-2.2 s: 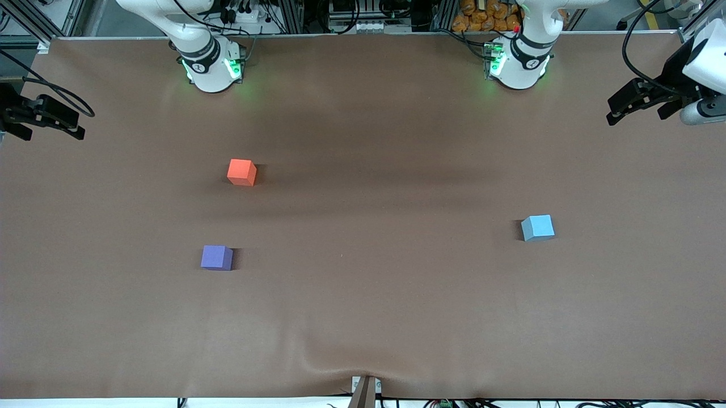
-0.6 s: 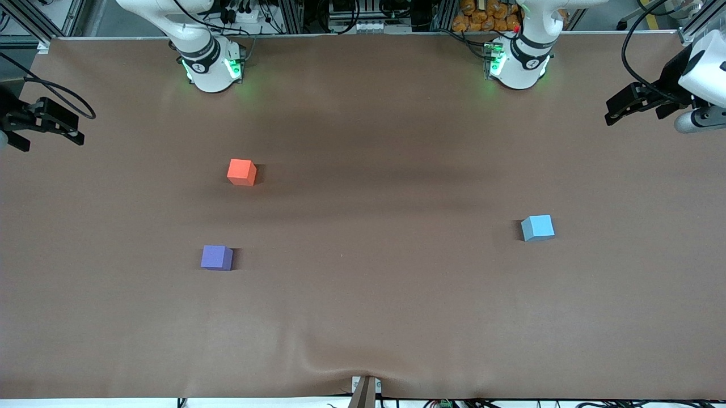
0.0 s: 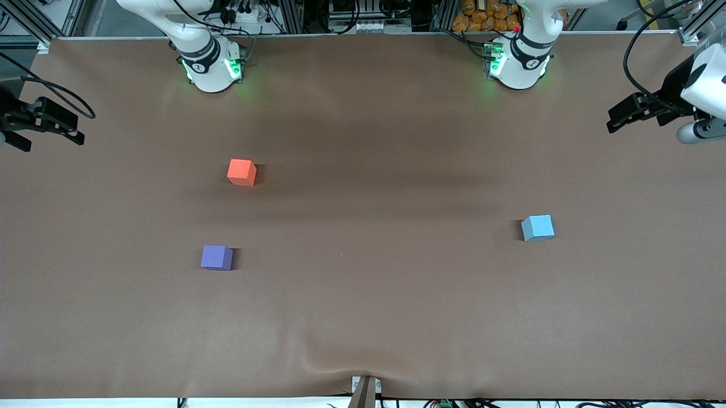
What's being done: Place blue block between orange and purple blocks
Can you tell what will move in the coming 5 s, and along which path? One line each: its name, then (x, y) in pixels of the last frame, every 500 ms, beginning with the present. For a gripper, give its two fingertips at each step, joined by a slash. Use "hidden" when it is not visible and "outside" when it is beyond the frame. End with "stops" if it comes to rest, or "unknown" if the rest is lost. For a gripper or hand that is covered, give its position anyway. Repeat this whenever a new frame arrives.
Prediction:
light blue block: (538, 228) (538, 228) (538, 228) (538, 228) (538, 228) (531, 229) (500, 228) (429, 216) (360, 205) (319, 196) (319, 207)
robot's left gripper: (611, 129)/(657, 122) (593, 166)/(634, 158) (553, 199)/(585, 192) (536, 221)/(565, 215) (532, 228)/(560, 222) (524, 229)/(549, 224) (492, 228)/(509, 227) (426, 210)/(443, 213) (342, 198)/(359, 201) (305, 188)/(321, 190) (306, 202)/(328, 203)
robot's right gripper: (31, 147)/(81, 141) (30, 147)/(79, 141) (30, 147)/(79, 141) (30, 147)/(79, 141) (30, 147)/(79, 141) (30, 147)/(79, 141) (31, 147)/(79, 141) (33, 150)/(81, 144) (47, 163)/(92, 157) (46, 165)/(91, 159) (71, 170)/(112, 163)

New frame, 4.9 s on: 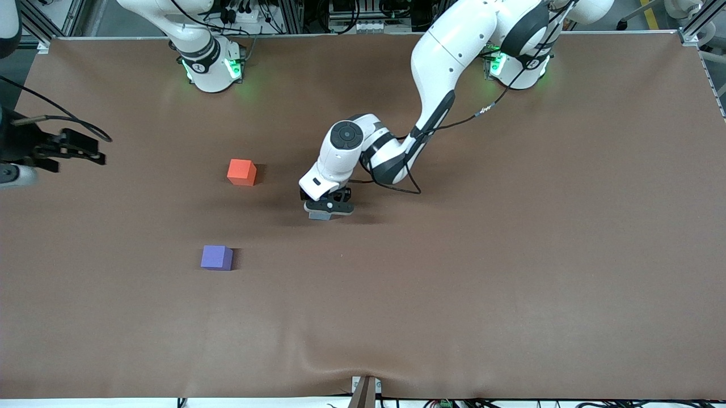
light blue block: (319, 207) (318, 207) (318, 207) (318, 207) (318, 208) (308, 209) (288, 210) (234, 216) (221, 218) (226, 216) (229, 214)
robot's left gripper: (309, 203)/(328, 204) (310, 190)/(343, 187) (465, 181)/(507, 167) (583, 142)/(629, 133) (612, 114)/(661, 107) (625, 115)/(675, 111) (618, 124)/(668, 121) (620, 122)/(671, 119) (616, 127)/(667, 124) stops
robot's right gripper: (60, 168)/(103, 160) (145, 189)/(182, 184) (207, 196)/(243, 191) (280, 202)/(312, 200) (298, 210)/(327, 208) (302, 208)/(331, 205) (297, 205)/(315, 204) (209, 211)/(227, 211) (210, 215)/(226, 215) (217, 213)/(232, 213) (223, 210)/(239, 210)

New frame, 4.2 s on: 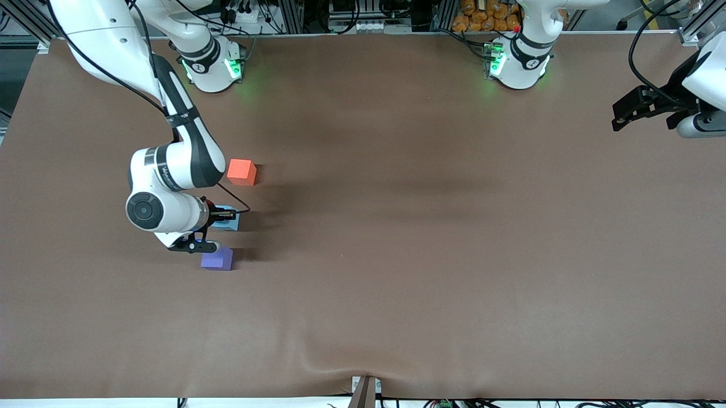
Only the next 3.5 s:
robot's right gripper: (214, 214)/(229, 215) (219, 211)/(234, 212) (218, 209)/(240, 210) (191, 208)/(224, 209) (118, 219)/(159, 219) (23, 184)/(71, 182) (34, 132)/(80, 133) (34, 132)/(84, 134)

